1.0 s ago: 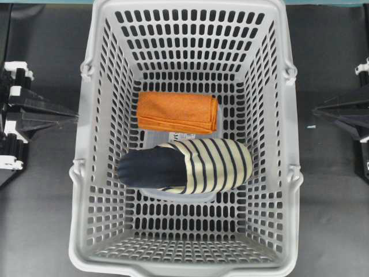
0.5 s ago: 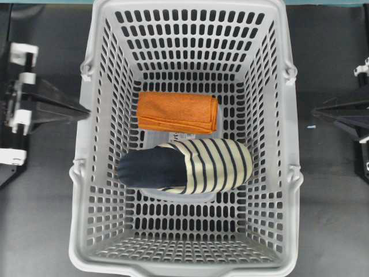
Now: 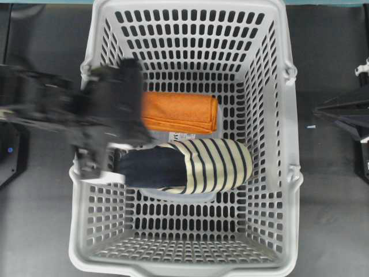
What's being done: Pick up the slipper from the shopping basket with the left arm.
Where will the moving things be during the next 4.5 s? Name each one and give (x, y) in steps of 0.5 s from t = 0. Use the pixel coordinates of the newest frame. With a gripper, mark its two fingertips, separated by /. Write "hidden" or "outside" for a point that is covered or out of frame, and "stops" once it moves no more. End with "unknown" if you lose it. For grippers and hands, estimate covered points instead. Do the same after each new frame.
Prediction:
striped slipper with navy insole: (185, 166) (185, 166) (185, 166) (185, 164) (185, 162) (189, 152) (192, 147) stops
robot's left gripper: (161, 138)/(160, 142) (212, 160)/(212, 165) (211, 150)/(209, 196) (201, 159)/(199, 180) (207, 165)/(206, 172) (217, 153)/(215, 161) (220, 145)/(219, 153) stops

